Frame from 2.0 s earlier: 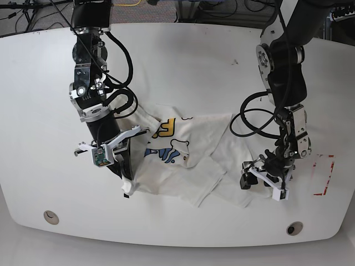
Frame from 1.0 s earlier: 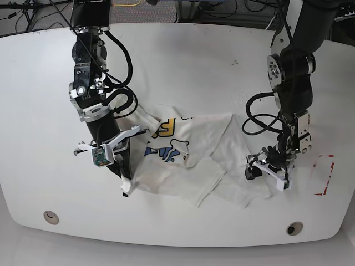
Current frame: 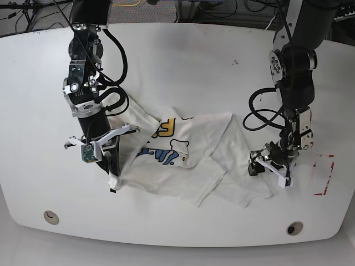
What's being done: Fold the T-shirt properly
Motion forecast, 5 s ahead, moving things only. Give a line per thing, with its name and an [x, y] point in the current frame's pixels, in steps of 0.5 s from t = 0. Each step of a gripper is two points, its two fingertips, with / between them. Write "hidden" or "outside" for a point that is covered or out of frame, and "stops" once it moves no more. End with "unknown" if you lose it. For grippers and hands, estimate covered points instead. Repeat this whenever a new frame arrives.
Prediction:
robot's left gripper: [271, 173]/[254, 175] [266, 172]/[251, 174] [255, 170]/[251, 171] [254, 168]/[254, 168] [262, 173]/[256, 173] [275, 182]/[275, 182] [300, 194]/[299, 194] [309, 167]/[305, 167] [320, 164]/[300, 167] [318, 155]/[297, 157] [312, 156]/[292, 160]
robot's right gripper: [116, 176]/[114, 176] [120, 176]/[118, 176] [119, 174]/[118, 175] [119, 176]/[118, 176] [119, 177]/[117, 178] [117, 183]/[115, 183] [116, 184]/[114, 185] [119, 179]/[117, 179] [119, 178]/[117, 179] [120, 177]/[118, 177] [120, 175]/[118, 176]

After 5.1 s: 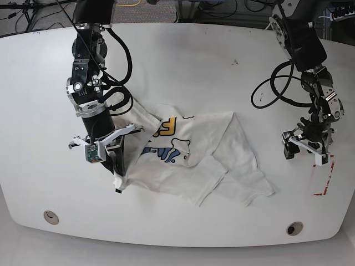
white printed T-shirt: [188, 152] [188, 152] [188, 152] [188, 152] [188, 152] [188, 152] [189, 152] [191, 151] [199, 148] [205, 145] [209, 143]
robot's left gripper: [309, 155]/[290, 159] [301, 156]/[283, 161] [291, 158]/[273, 163] [282, 162]/[265, 168] [273, 165]/[256, 171] [265, 166]/[248, 172] [253, 167]/[238, 171] [247, 165]/[245, 166] [261, 165]/[259, 165] [274, 172]/[273, 172] [286, 170]/[285, 170]

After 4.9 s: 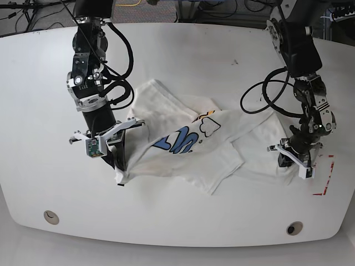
white printed T-shirt: [208, 142] [212, 147] [220, 172] [221, 189] [221, 200] [223, 219] [226, 236] [227, 249] [225, 253] [214, 222] [204, 182]
robot's left gripper: [284, 167]/[283, 167] [296, 174]/[294, 174] [333, 205]/[332, 205] [346, 219]/[344, 219] [354, 221]/[353, 221] outside outside outside outside outside [341, 195]/[339, 195]
robot's right gripper: [120, 171]/[118, 171] [119, 181]/[117, 181] [113, 207]/[111, 207] [106, 233]/[104, 233] [100, 244]/[98, 244] outside outside outside outside [72, 258]/[70, 258] [74, 218]/[72, 219]

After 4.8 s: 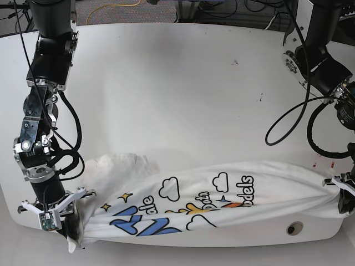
white printed T-shirt: [205, 199] [203, 155] [202, 127] [203, 106] [207, 99] [208, 97] stops
robot's left gripper: [346, 212]/[344, 212] [332, 166]/[330, 166] [315, 118]/[314, 118] [314, 101]/[312, 101] [321, 83]/[320, 83] [328, 84]/[315, 81] [328, 90]/[315, 88] [337, 96]/[316, 93] [339, 94]/[320, 92] [341, 94]/[322, 92] [343, 94]/[323, 92]
robot's right gripper: [68, 238]/[67, 238] [79, 182]/[78, 182] [88, 124]/[86, 124] [87, 117]/[86, 117] [94, 100]/[92, 100] [99, 96]/[88, 96] [103, 97]/[86, 97] [103, 100]/[86, 100] [116, 108]/[96, 106] [143, 134]/[121, 134] [157, 117]/[136, 119]

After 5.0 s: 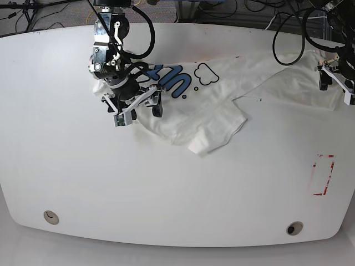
white printed T-shirt: [210, 95] [210, 95] [210, 95] [210, 95] [212, 97] [215, 98] stops
robot's left gripper: [343, 94]/[323, 92] [343, 93]/[323, 91] [344, 92]/[324, 90] [351, 92]/[331, 91] [350, 95]/[331, 94] [353, 93]/[334, 92] [352, 93]/[333, 93] [353, 93]/[334, 93] outside/[339, 95] outside/[336, 94] [353, 97]/[335, 97]
robot's right gripper: [157, 117]/[136, 119] [144, 124]/[124, 124] [179, 142]/[158, 145] [163, 131]/[145, 132] [153, 131]/[137, 130] [174, 133]/[156, 135] [180, 131]/[162, 134] [168, 129]/[167, 130] [169, 137]/[168, 137] [167, 143]/[166, 143] [163, 145]/[162, 146]

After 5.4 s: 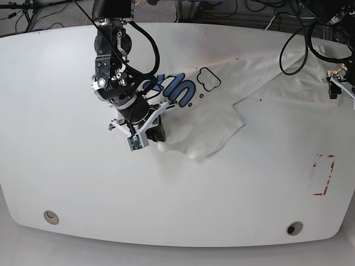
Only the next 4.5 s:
robot's left gripper: [352, 99]/[333, 100] [350, 101]/[332, 102] [354, 94]/[337, 96] [350, 96]/[333, 98] [338, 99]/[321, 99] [329, 102]/[313, 101] [327, 103]/[311, 102] [330, 101]/[313, 100] [325, 114]/[311, 111] [321, 112]/[318, 112]
robot's right gripper: [162, 141]/[161, 141] [157, 146]/[156, 147] [149, 144]/[147, 144] [146, 139]/[144, 139] [146, 136]/[145, 137] [146, 135]/[145, 135] stops

